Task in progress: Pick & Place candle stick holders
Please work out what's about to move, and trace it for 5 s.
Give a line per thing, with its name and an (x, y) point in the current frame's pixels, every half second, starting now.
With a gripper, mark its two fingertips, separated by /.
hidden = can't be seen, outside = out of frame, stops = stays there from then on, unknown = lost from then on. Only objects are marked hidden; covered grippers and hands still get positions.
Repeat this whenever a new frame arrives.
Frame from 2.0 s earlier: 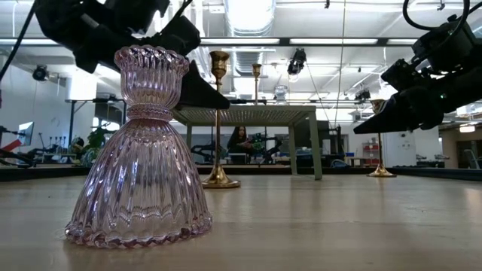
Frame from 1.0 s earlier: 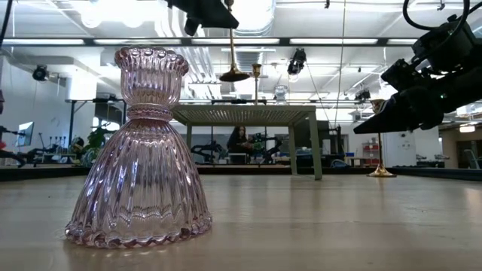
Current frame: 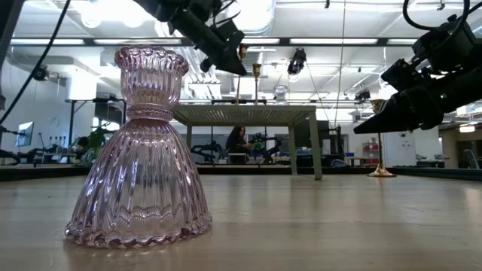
robot's left gripper: (240, 57)/(240, 57) (243, 59)/(243, 59) (234, 58)/(234, 58) (237, 60)/(237, 60) (238, 59)/(239, 59) (239, 61)/(240, 61) (238, 63)/(240, 62) (226, 71)/(234, 67) (183, 43)/(187, 32) outside (44, 12)/outside

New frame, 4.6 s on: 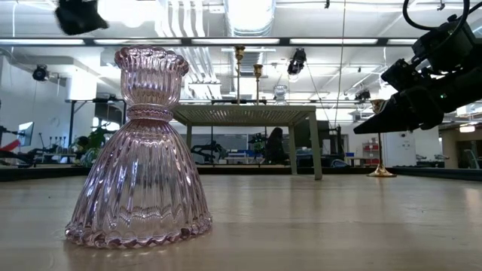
short brass candlestick: hidden hidden hidden hidden hidden hidden hidden hidden hidden (18, 109) (72, 76)
robot's left gripper: outside (23, 19)/outside outside outside outside outside outside outside outside (7, 64)/(6, 64) (68, 24)/(68, 23)

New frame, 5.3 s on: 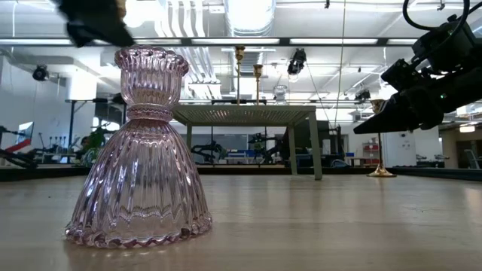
short brass candlestick: (124, 50) (172, 54) (191, 71) (209, 87) (217, 93) stops
robot's left gripper: (129, 16)/(129, 16) (174, 35)/(174, 35) (200, 49)/(200, 49) (207, 71)/(207, 71) (216, 81)/(216, 81) (215, 80)/(215, 80) (217, 79)/(217, 79) (215, 80)/(215, 80) (216, 80)/(216, 80) stops

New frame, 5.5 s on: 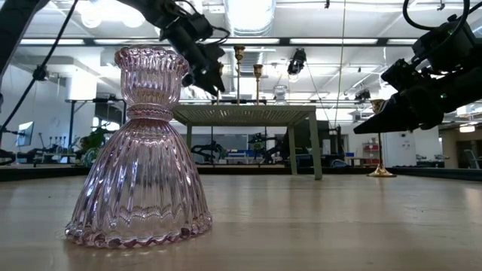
robot's left gripper: (213, 82)/(219, 77) (199, 86)/(206, 81) (163, 70)/(171, 64) (118, 57)/(131, 49) (126, 84)/(139, 70) (93, 101)/(109, 93) (68, 139)/(90, 135) (98, 150)/(116, 143) (101, 141)/(119, 135) (103, 121)/(121, 119) (103, 131)/(121, 131)

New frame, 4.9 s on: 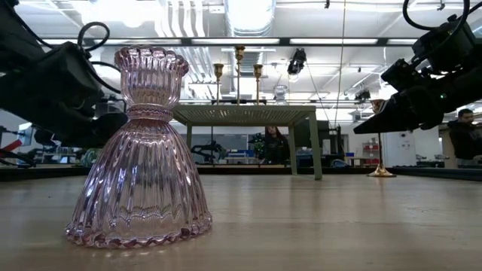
clear glass candle holder: hidden hidden hidden hidden hidden hidden hidden (193, 89) (195, 97) stops
robot's left gripper: (103, 130)/(121, 129) (107, 133)/(127, 132) (115, 137)/(125, 137) (122, 132)/(131, 132) (134, 96)/(142, 95) (138, 54)/(144, 53) (170, 53)/(175, 50) (195, 72)/(200, 71) (196, 82)/(200, 81) (196, 88)/(200, 86) (195, 88)/(199, 87)

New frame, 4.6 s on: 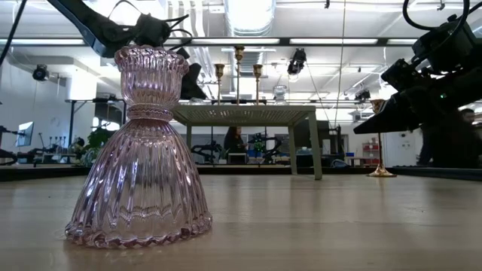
robot's left gripper: (195, 87)/(200, 86) (195, 88)/(199, 87) (190, 93)/(202, 90) (185, 81)/(197, 77) (170, 61)/(174, 44) (149, 42)/(139, 9) (114, 16)/outside (98, 65)/(43, 24) (127, 57)/(57, 13) (172, 43)/outside (201, 41)/outside

